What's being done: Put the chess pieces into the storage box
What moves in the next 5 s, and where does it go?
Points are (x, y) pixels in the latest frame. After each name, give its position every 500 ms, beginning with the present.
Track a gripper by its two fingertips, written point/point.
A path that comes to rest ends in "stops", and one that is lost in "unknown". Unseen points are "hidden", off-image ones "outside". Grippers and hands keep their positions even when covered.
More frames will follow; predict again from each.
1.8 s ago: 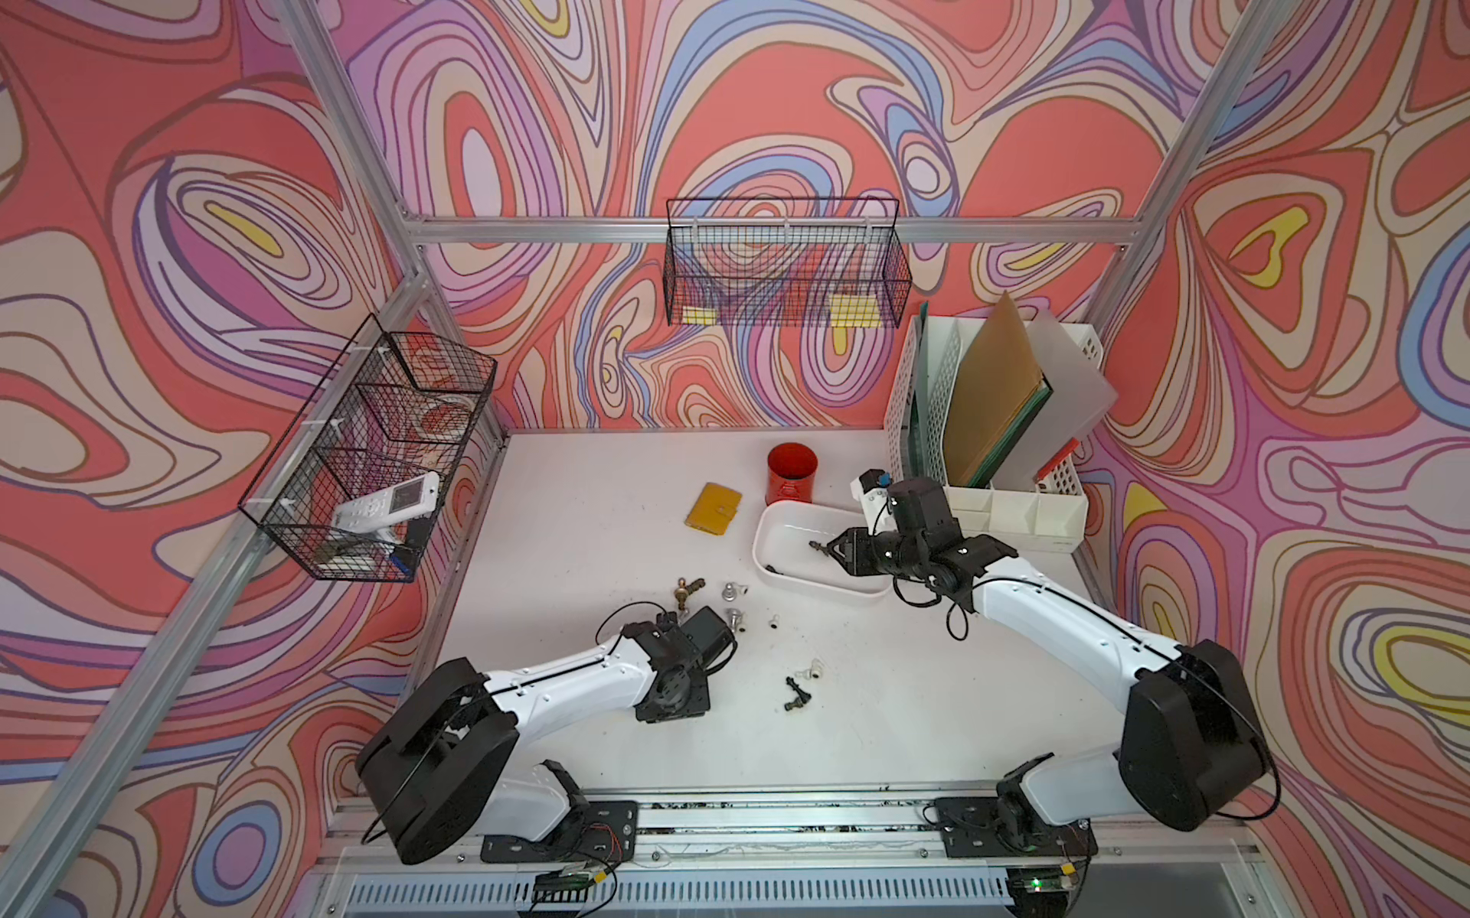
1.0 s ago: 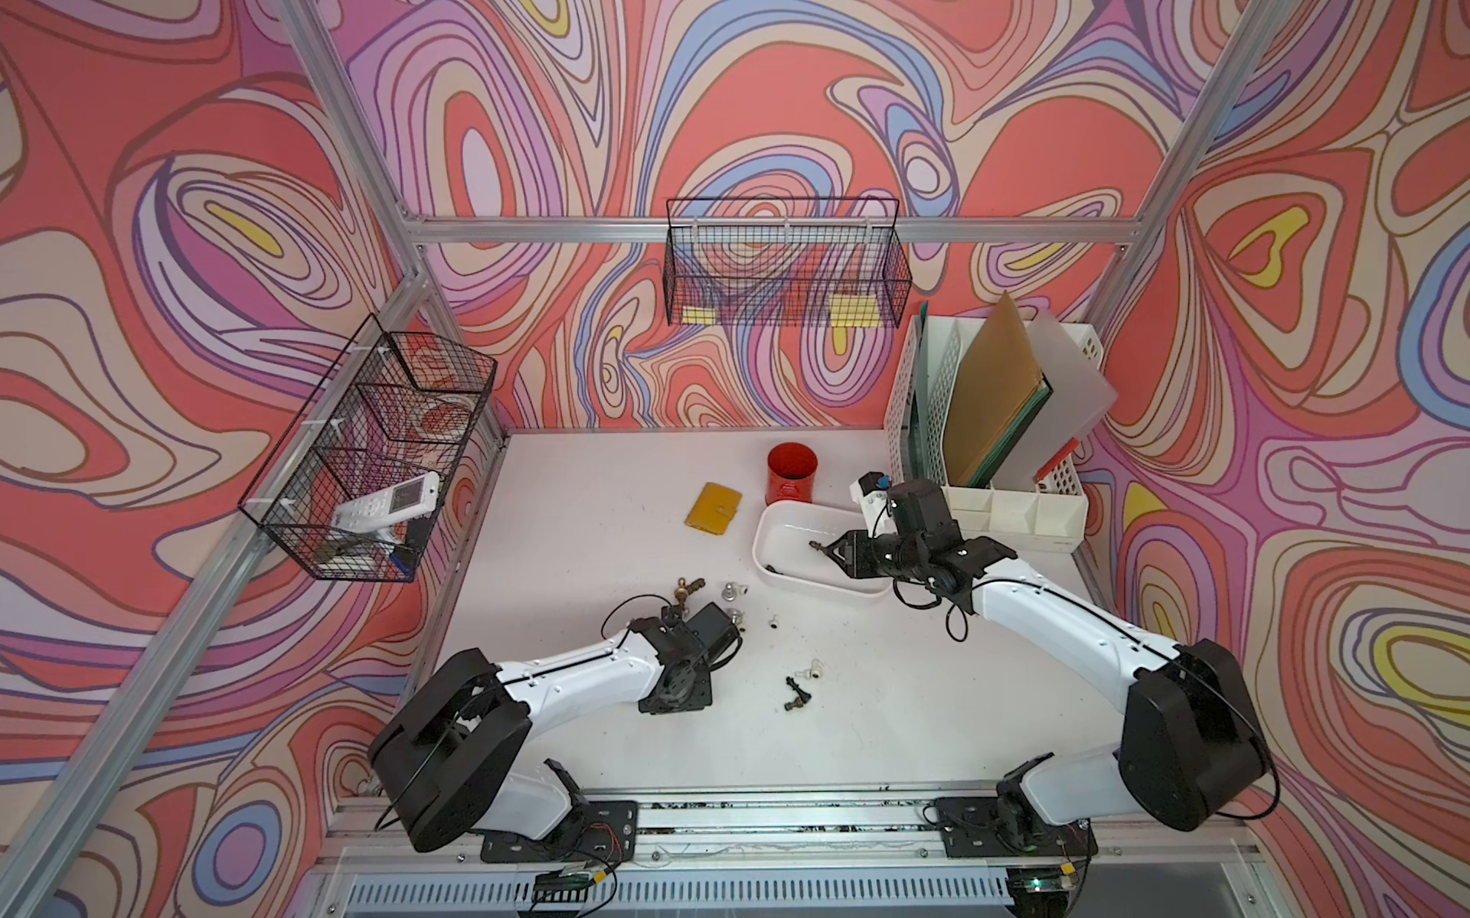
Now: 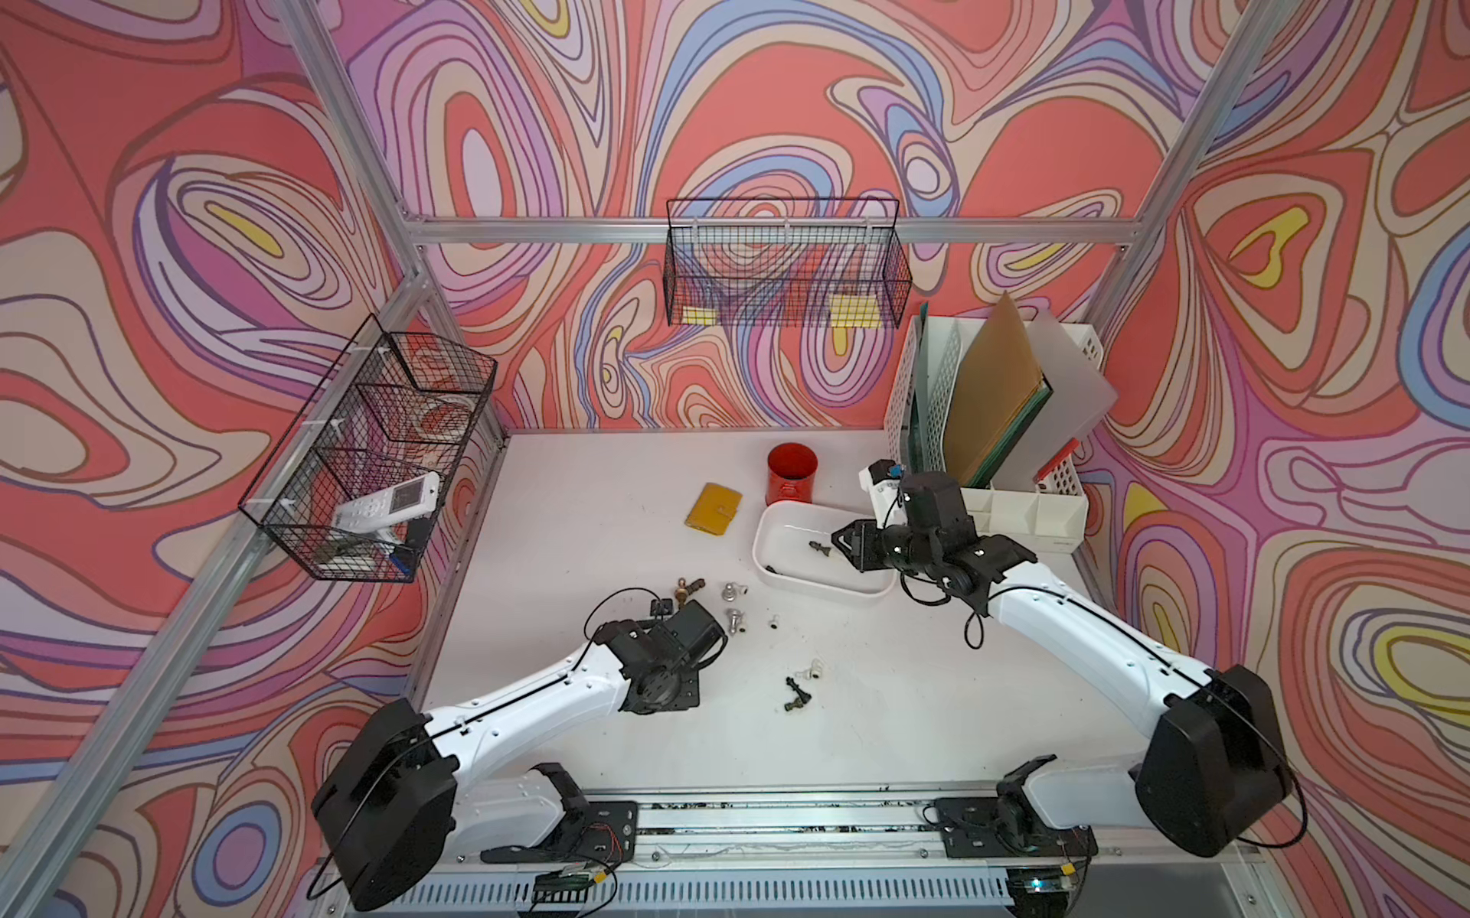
robot's left gripper: (662, 691)/(677, 690) (662, 673)/(677, 672) (749, 549)/(764, 551) (810, 517)/(823, 521) (812, 519)/(825, 523) (800, 516)/(819, 523) (784, 491)/(807, 497) (708, 555)/(733, 562) (661, 622)/(685, 625) (640, 634)/(664, 635) (634, 642)/(659, 643)
robot's right gripper: (833, 537)/(844, 537) (842, 536)/(852, 536) (856, 517)/(867, 517) (905, 501)/(917, 501) (910, 506)/(924, 506) (913, 512)/(927, 512) (877, 540)/(890, 539) (836, 611)/(848, 608) (765, 595)/(777, 591) (730, 575)/(742, 571) (721, 583)/(733, 578)

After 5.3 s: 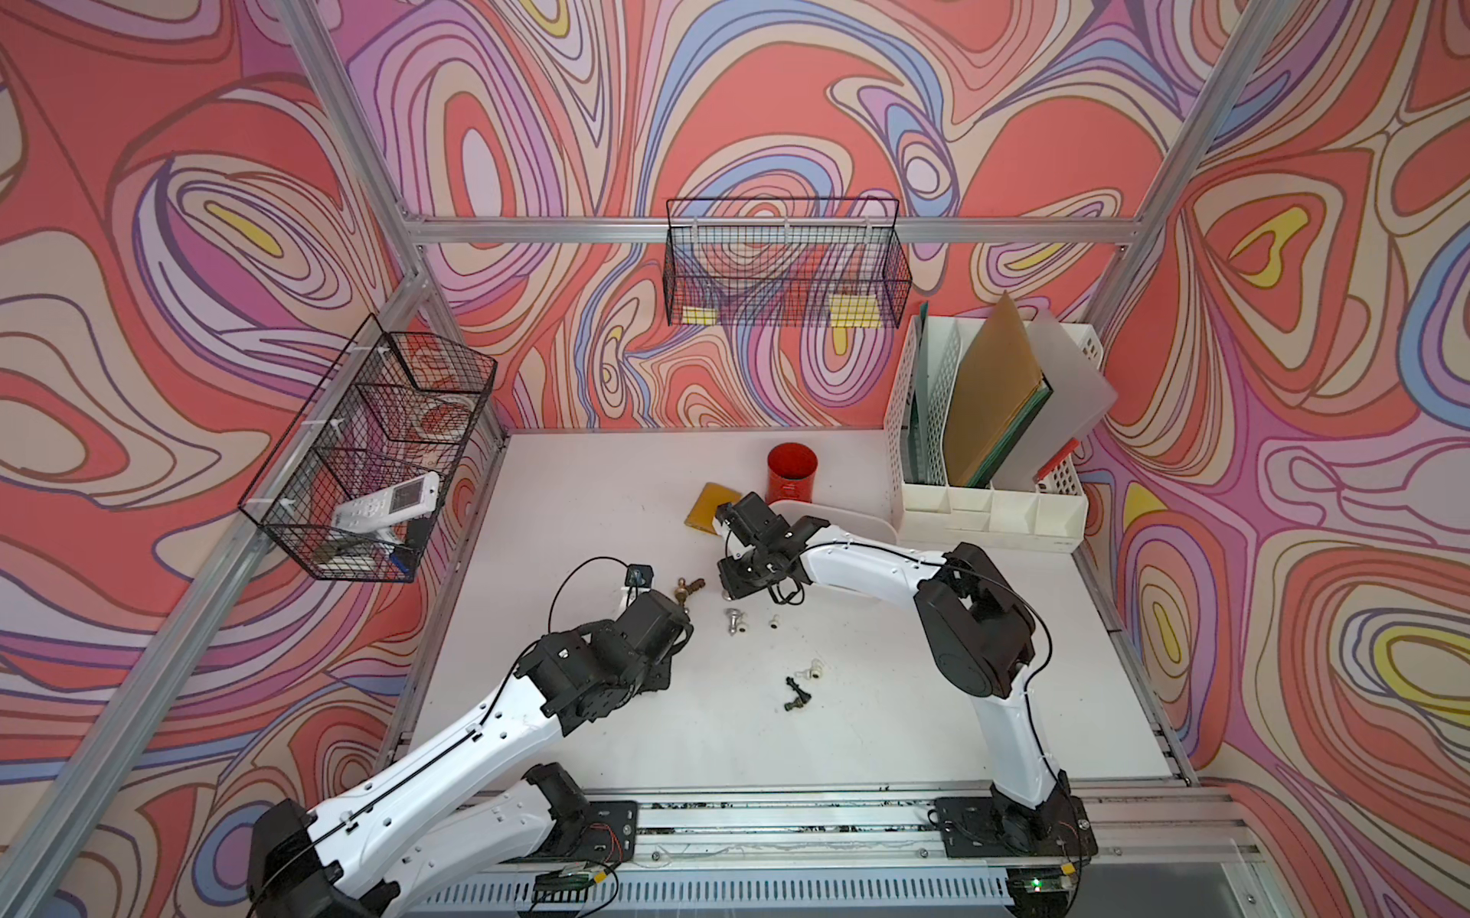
robot's left gripper: (633, 643)/(657, 645) (631, 644)/(656, 646) (638, 638)/(662, 640) (657, 619)/(681, 622) (655, 618)/(679, 620) (653, 617)/(677, 619) (684, 623)/(705, 627) (749, 647)/(766, 658) (789, 678)/(803, 691) (794, 696)/(806, 709) (790, 698)/(800, 710)
robot's right gripper: (724, 584)/(735, 580) (725, 587)/(729, 585) (732, 532)/(736, 531) (811, 514)/(815, 513) (802, 517)/(806, 516) (793, 522)/(806, 520) (817, 490)/(832, 488) (854, 515)/(870, 514) (879, 510)/(896, 509) stops

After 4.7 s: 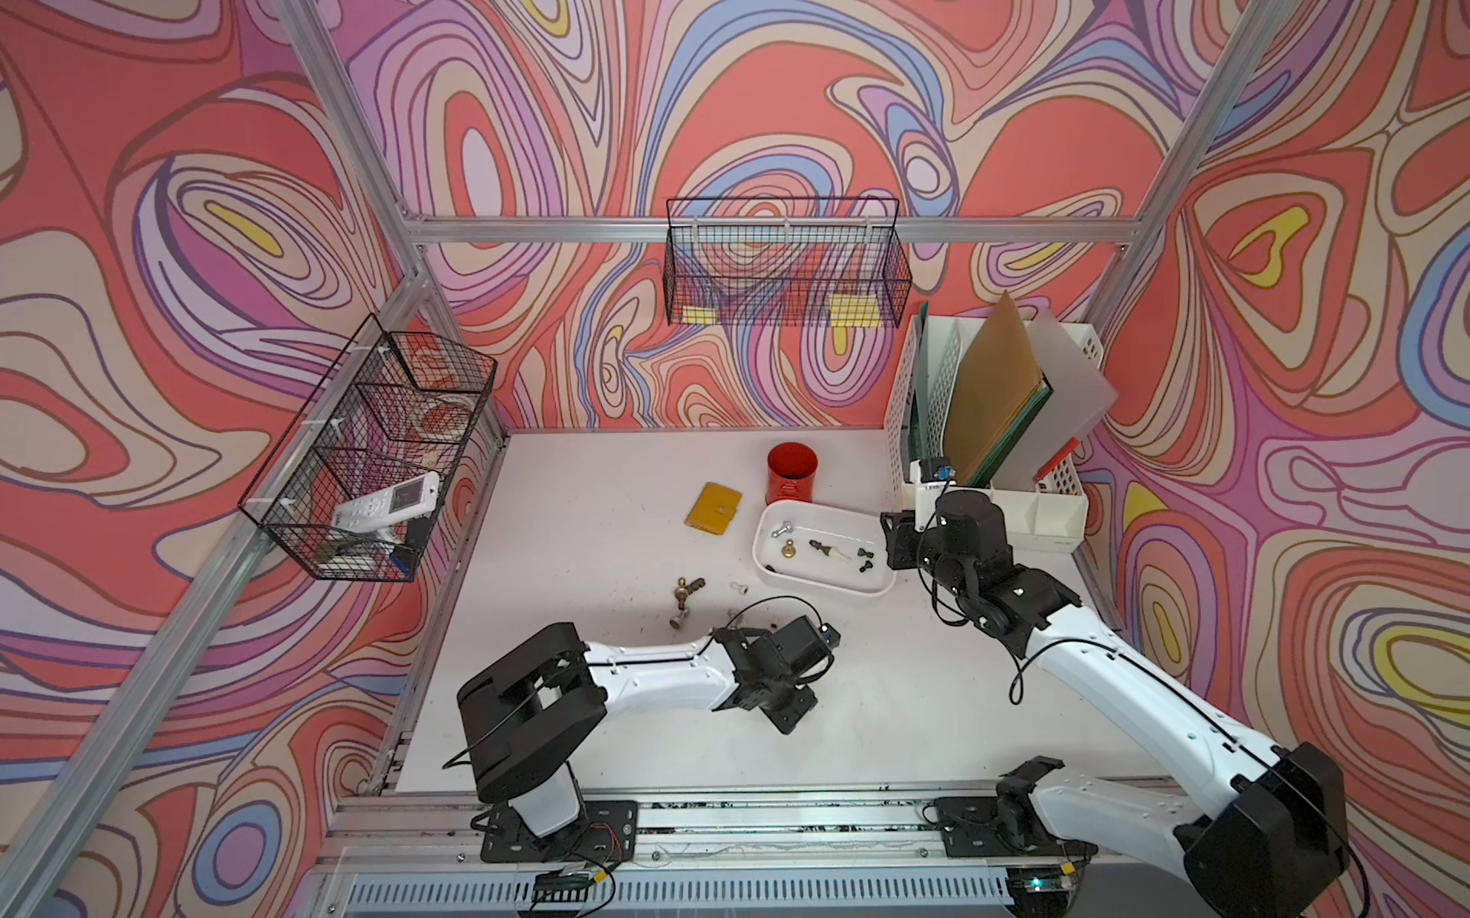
robot's left gripper: (790, 696)/(802, 708) (792, 700)/(798, 708) (799, 684)/(805, 691) (847, 567)/(853, 572) (851, 532)/(858, 537) (856, 526)/(869, 536) (822, 518)/(836, 527) (722, 596)/(737, 604) (690, 613)/(708, 620) stops
robot's right gripper: (883, 516)/(901, 515) (883, 516)/(901, 515) (882, 516)/(900, 515) (902, 512)/(921, 511) (935, 509)/(954, 509) (944, 515)/(963, 516) (894, 528)/(911, 526) (812, 620)/(829, 613) (795, 666)/(811, 658) (787, 680)/(799, 674) (790, 685)/(798, 680)

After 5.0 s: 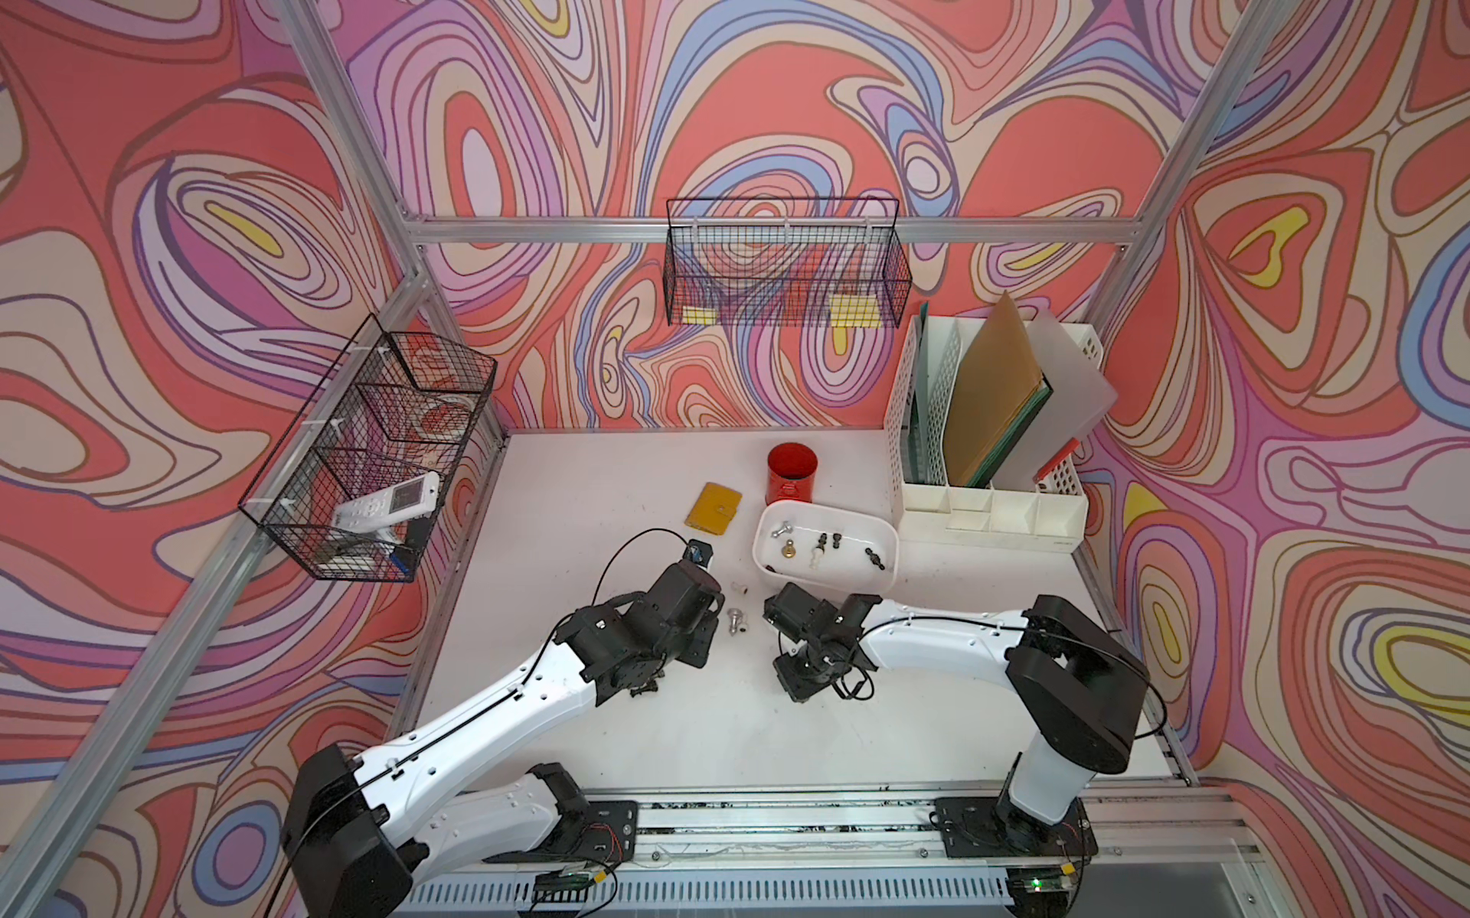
robot's left gripper: (685, 614)/(703, 620) (685, 614)/(703, 620) (685, 613)/(703, 620) (690, 613)/(708, 619) (689, 613)/(707, 619) (695, 612)/(714, 619) (763, 645)/(778, 656) (806, 667)/(816, 681) (804, 673)/(812, 685) (806, 664)/(815, 678) (793, 663)/(801, 675)
robot's right gripper: (790, 685)/(797, 681) (789, 685)/(794, 683) (778, 607)/(782, 605) (828, 515)/(832, 515) (803, 515)/(811, 515) (802, 493)/(813, 492) (840, 501)/(852, 499) (852, 507)/(864, 505) stops

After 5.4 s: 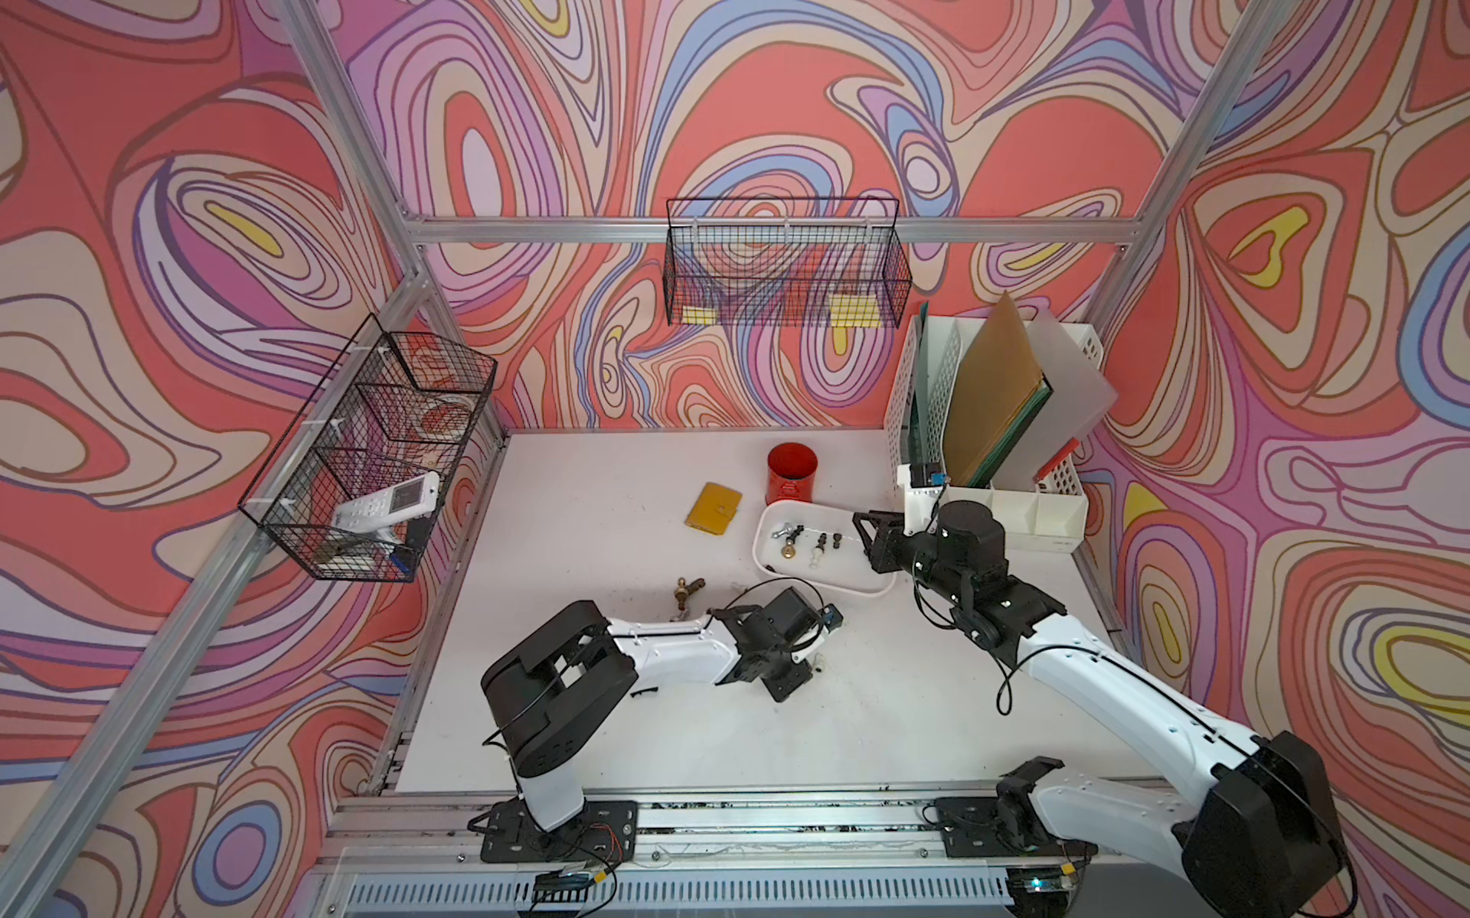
robot's left gripper: (794, 665)/(799, 674) (810, 625)/(816, 633) (851, 548)/(858, 553) (858, 539)/(867, 544) (849, 533)/(863, 540) (800, 514)/(817, 522) (713, 571)/(732, 579) (689, 582)/(709, 589) stops
robot's right gripper: (855, 516)/(868, 515) (859, 516)/(872, 515) (903, 501)/(918, 501) (942, 502)/(959, 502) (947, 507)/(964, 507) (887, 551)/(905, 550) (818, 636)/(839, 635) (812, 647)/(832, 646) (811, 655)/(830, 653) (817, 667)/(835, 663) (827, 672)/(835, 670)

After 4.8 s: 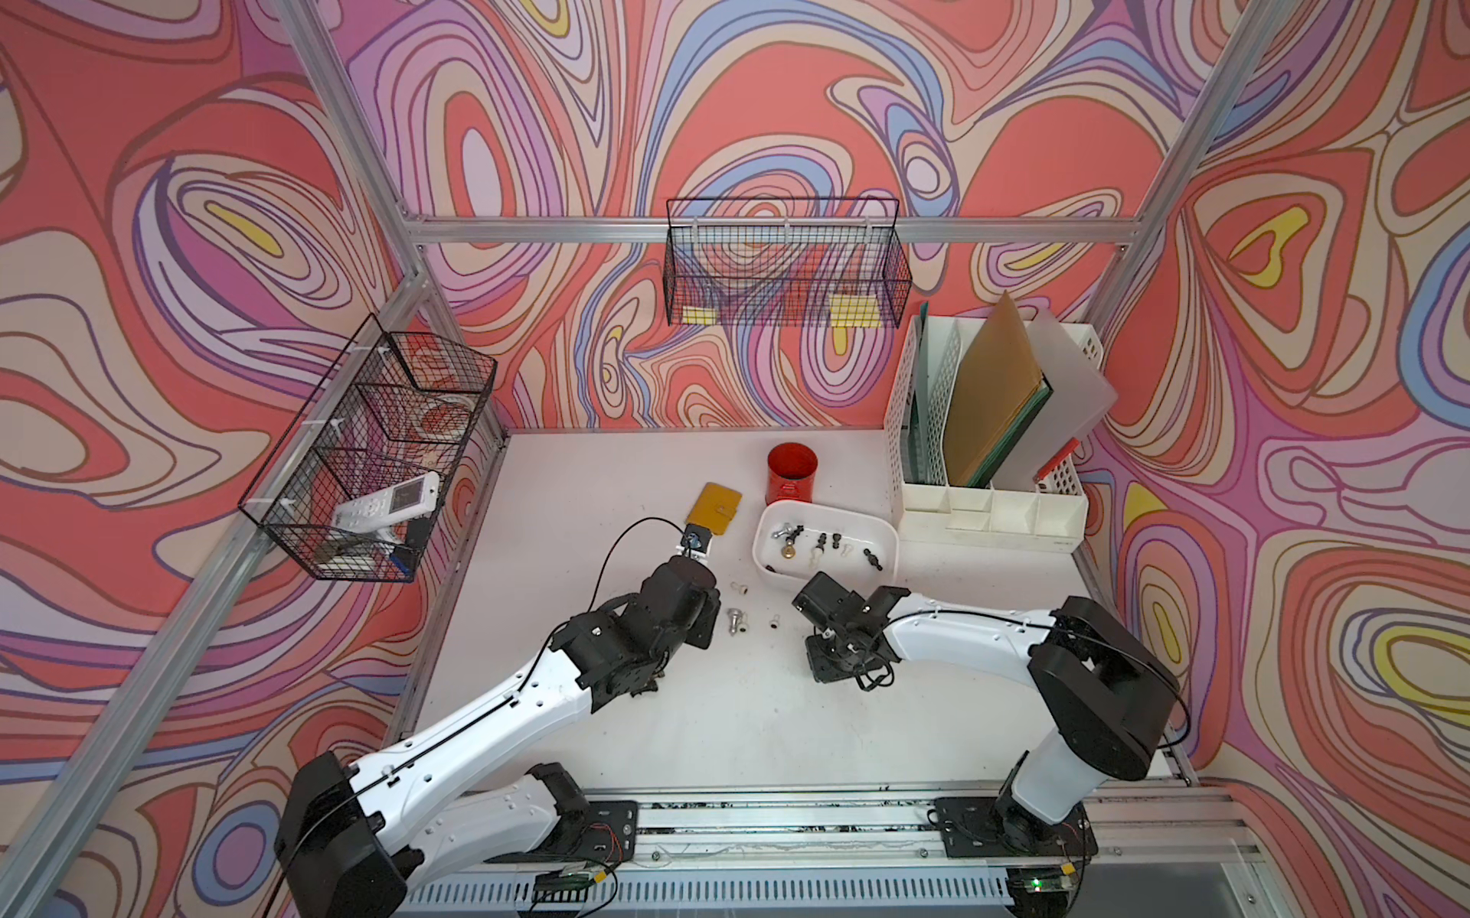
robot's left gripper: (688, 585)/(708, 592) (688, 585)/(709, 592) (689, 579)/(710, 585) (688, 565)/(709, 572) (683, 566)/(705, 572) (705, 590)/(726, 596) (729, 610)/(748, 616) stops
robot's right gripper: (823, 668)/(834, 666) (824, 658)/(832, 656) (853, 529)/(861, 530) (856, 521)/(862, 522) (851, 514)/(862, 515) (862, 480)/(873, 482) (870, 494)/(881, 496) stops

